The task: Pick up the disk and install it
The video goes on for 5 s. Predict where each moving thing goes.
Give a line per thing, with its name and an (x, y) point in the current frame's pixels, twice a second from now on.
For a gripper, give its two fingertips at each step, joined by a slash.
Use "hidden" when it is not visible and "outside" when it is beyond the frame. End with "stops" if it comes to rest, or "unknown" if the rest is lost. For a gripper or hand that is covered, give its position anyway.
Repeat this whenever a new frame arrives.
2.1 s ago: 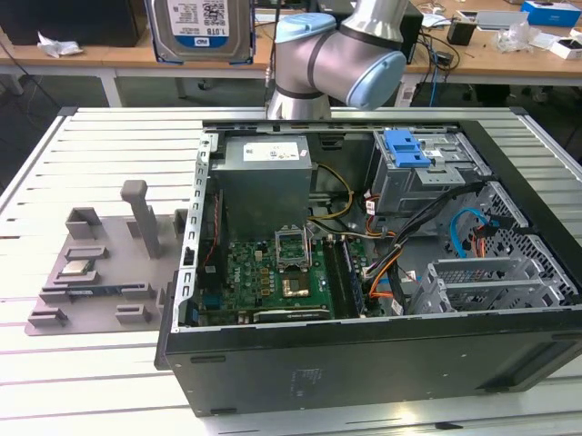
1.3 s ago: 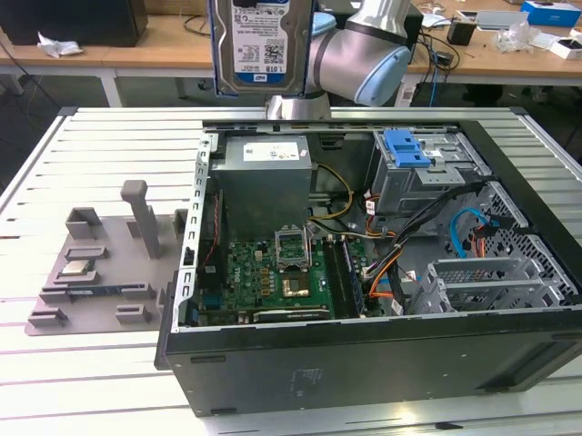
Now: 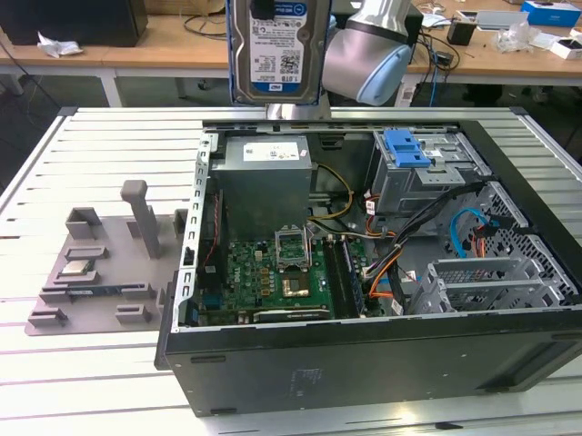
hard disk in blue caddy: (278, 39) (292, 47) (301, 55) (306, 63) (307, 69) (309, 77) (310, 83) (310, 87) (311, 93) (312, 99) (313, 105)
black two-finger gripper: (262, 17)/(263, 12) (277, 26)/(277, 20) (286, 36)/(286, 30) (291, 46)/(291, 38) (292, 53)/(292, 45) (293, 61)/(293, 53) (294, 67)/(294, 58) (295, 72)/(295, 64) (296, 77)/(296, 69) (296, 85)/(296, 76) (297, 93)/(297, 83)

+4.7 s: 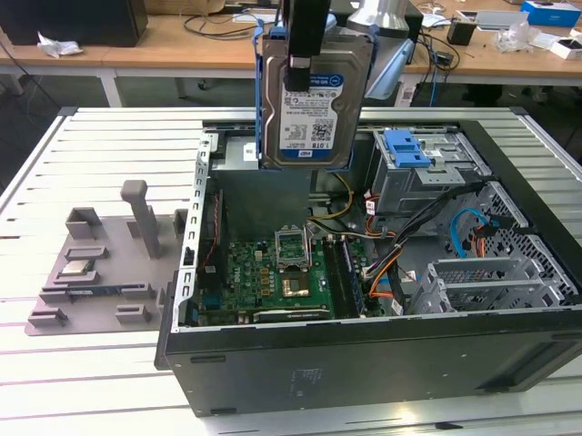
hard disk in blue caddy: (312, 102) (313, 108) (314, 115) (315, 121) (316, 127) (317, 133) (319, 142) (322, 156) (326, 170) (333, 175) (339, 180)
black two-finger gripper: (296, 88)/(296, 79) (298, 96)/(298, 86) (298, 103)/(298, 93) (299, 110)/(299, 100) (300, 116)/(300, 105) (301, 122)/(300, 111) (303, 132)/(302, 120) (305, 148)/(304, 135) (309, 163)/(308, 149) (316, 168)/(314, 154) (322, 174)/(320, 159)

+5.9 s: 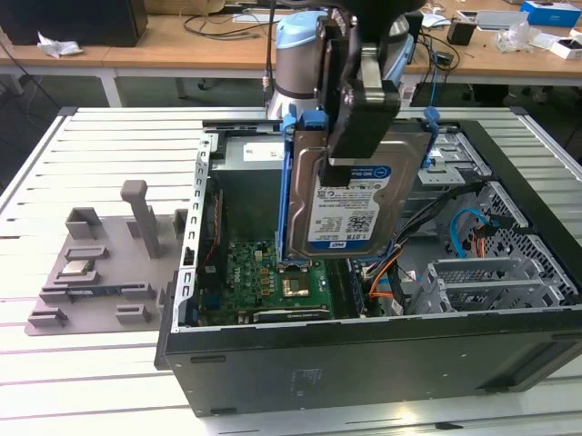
hard disk in blue caddy: (351, 190) (373, 190) (396, 191) (416, 191) (432, 191) (447, 192) (463, 195) (478, 198) (492, 201) (503, 202) (514, 202)
black two-finger gripper: (335, 183)/(332, 168) (357, 183)/(354, 168) (382, 183)/(377, 168) (405, 183)/(397, 168) (422, 183)/(414, 168) (440, 185)/(432, 169) (458, 188)/(449, 173) (477, 192)/(466, 176) (494, 195)/(482, 179) (506, 195)/(493, 180) (519, 196)/(505, 180)

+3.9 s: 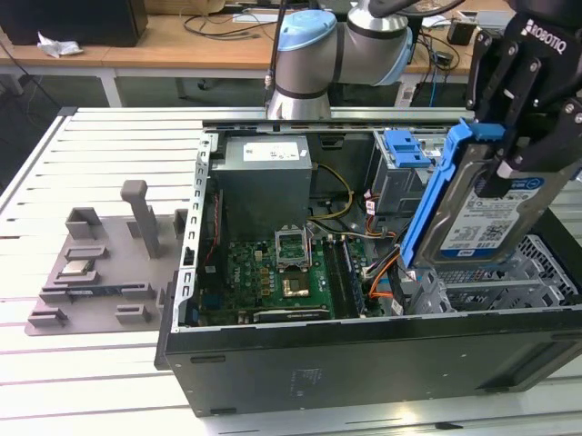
hard disk in blue caddy: (490, 201) (501, 201) (512, 202) (522, 203) (533, 203) (531, 206) (529, 208) (527, 210) (525, 212) (521, 216) (516, 223)
black two-finger gripper: (491, 194)/(479, 179) (504, 195)/(491, 180) (516, 196)/(503, 180) (529, 196)/(515, 181) (541, 197)/(527, 182) (540, 199)/(525, 184) (538, 202)/(524, 186) (537, 204)/(522, 188) (535, 206)/(521, 191) (531, 211)/(517, 195) (526, 217)/(512, 202)

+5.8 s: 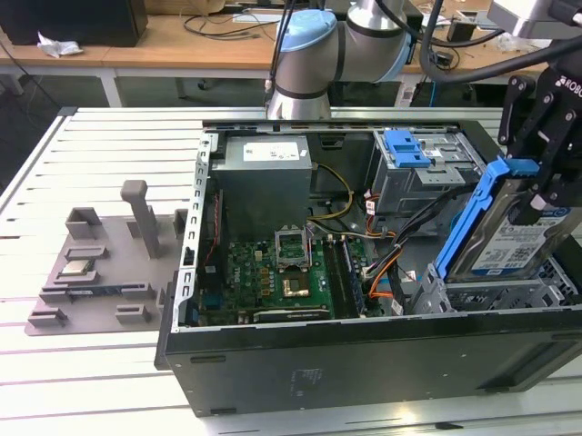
hard disk in blue caddy: (512, 227) (508, 231) (505, 234) (502, 238) (499, 243) (495, 247) (492, 250) (484, 265) (473, 288) (468, 297) (468, 297)
black two-finger gripper: (522, 222)/(508, 206) (519, 226)/(505, 210) (516, 230)/(503, 214) (512, 234)/(500, 219) (509, 239)/(496, 224) (505, 244)/(493, 229) (502, 247)/(490, 231) (504, 251)/(487, 227) (508, 255)/(484, 217) (510, 247)/(488, 212) (510, 229)/(497, 208)

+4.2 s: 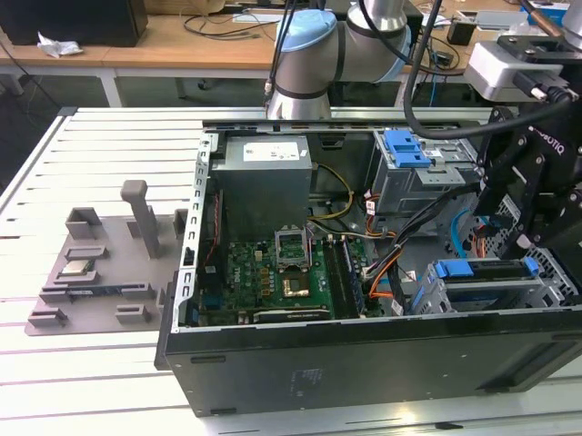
black two-finger gripper: (509, 257)/(483, 213) (510, 240)/(492, 210) (511, 222)/(500, 207) (512, 209)/(507, 202) (516, 201)/(510, 194) (519, 200)/(514, 194) (527, 201)/(521, 194) (525, 202)/(520, 195) (518, 208)/(513, 202) (510, 214)/(505, 208) (506, 216)/(501, 210)

